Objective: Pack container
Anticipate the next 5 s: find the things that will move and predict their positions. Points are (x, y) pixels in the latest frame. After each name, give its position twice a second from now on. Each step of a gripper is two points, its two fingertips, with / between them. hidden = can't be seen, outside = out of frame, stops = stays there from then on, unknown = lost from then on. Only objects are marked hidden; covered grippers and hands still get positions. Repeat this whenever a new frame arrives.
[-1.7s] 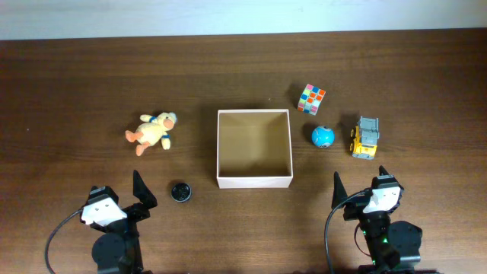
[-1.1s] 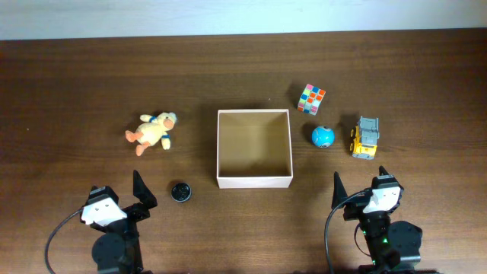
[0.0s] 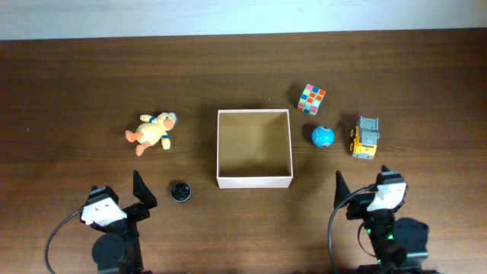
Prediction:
robot's right gripper: (338, 173)/(377, 168) (344, 121)/(386, 120) (322, 79)/(358, 82) (312, 73)/(343, 86) (297, 81)/(326, 95) (289, 88)/(318, 103) (302, 86)/(327, 100) (304, 86)/(329, 98) (300, 93)/(324, 103) (301, 93)/(321, 100) (301, 94)/(321, 98)

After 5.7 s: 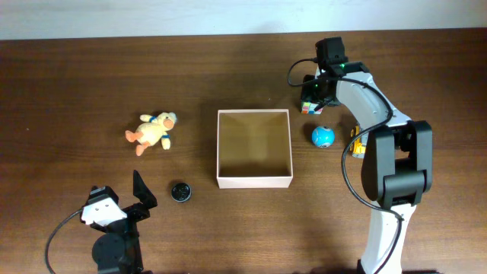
multicolored puzzle cube: (313, 100) (314, 89) (318, 70) (303, 73) (283, 94) (276, 110) (273, 119) (277, 122) (275, 126) (275, 133) (275, 135)
robot's right gripper: (303, 95)/(319, 97) (305, 94)/(321, 96) (309, 62)/(326, 64) (303, 54)/(323, 56) (255, 91)/(275, 88) (259, 116)/(278, 114) (259, 112)/(278, 109) (262, 116)/(280, 113) (260, 115)/(282, 112) (255, 114)/(281, 110) (231, 135)/(254, 122)

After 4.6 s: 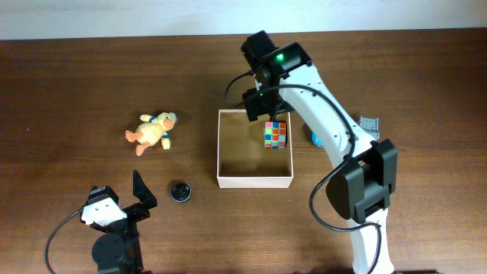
multicolored puzzle cube: (275, 135) (275, 135) (275, 135) (275, 135) (275, 135) (285, 132) stops
open white cardboard box: (255, 148) (255, 148) (255, 148) (255, 148) (255, 148) (263, 145) stops
robot's right gripper: (251, 117)/(278, 110) (233, 137)/(253, 125) (241, 150)/(257, 140) (245, 158)/(261, 148) (247, 160)/(263, 150) (256, 155)/(272, 145) (252, 151)/(268, 141) (241, 126)/(259, 114) (298, 89)/(325, 85) (358, 100)/(389, 106) (346, 128)/(377, 132)

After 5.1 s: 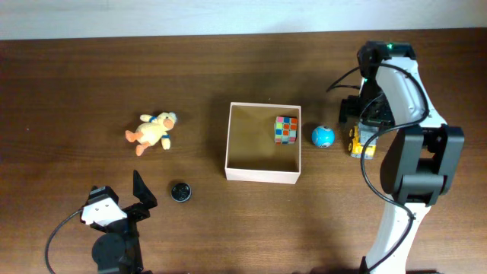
yellow and gray toy truck: (364, 138) (363, 138) (362, 138) (360, 136) (357, 135) (357, 134) (356, 133) (355, 114) (355, 98) stops
robot's right gripper: (344, 130)/(374, 134) (347, 136)/(377, 141) (351, 134)/(372, 138) (349, 131)/(367, 134) (346, 128)/(363, 131) (347, 127)/(362, 129) (347, 127)/(362, 129) (356, 93)/(373, 95) (352, 68)/(370, 68) (344, 81)/(365, 79) (343, 90)/(371, 87)

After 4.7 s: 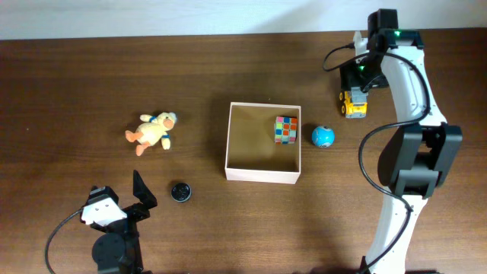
robot's right gripper: (341, 87)/(365, 84) (347, 93)/(374, 91) (346, 100)/(371, 98) (348, 101)/(367, 100) (349, 101)/(365, 100) (351, 100)/(367, 99) (352, 90)/(369, 89) (351, 90)/(369, 89) (349, 94)/(367, 93) stops

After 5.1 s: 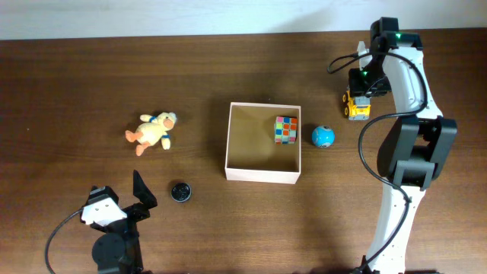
yellow and gray toy truck: (357, 100) (362, 88) (353, 70) (294, 75) (265, 89) (254, 105) (253, 120) (251, 129) (249, 138) stops
robot's right gripper: (351, 95)/(364, 95) (355, 86)/(368, 85) (350, 61)/(364, 59) (280, 67)/(293, 61) (246, 91)/(260, 86) (243, 92)/(258, 90) (245, 115)/(260, 114) (231, 121)/(246, 120) (225, 121)/(252, 119) (234, 127)/(261, 122) (264, 125)/(281, 121)

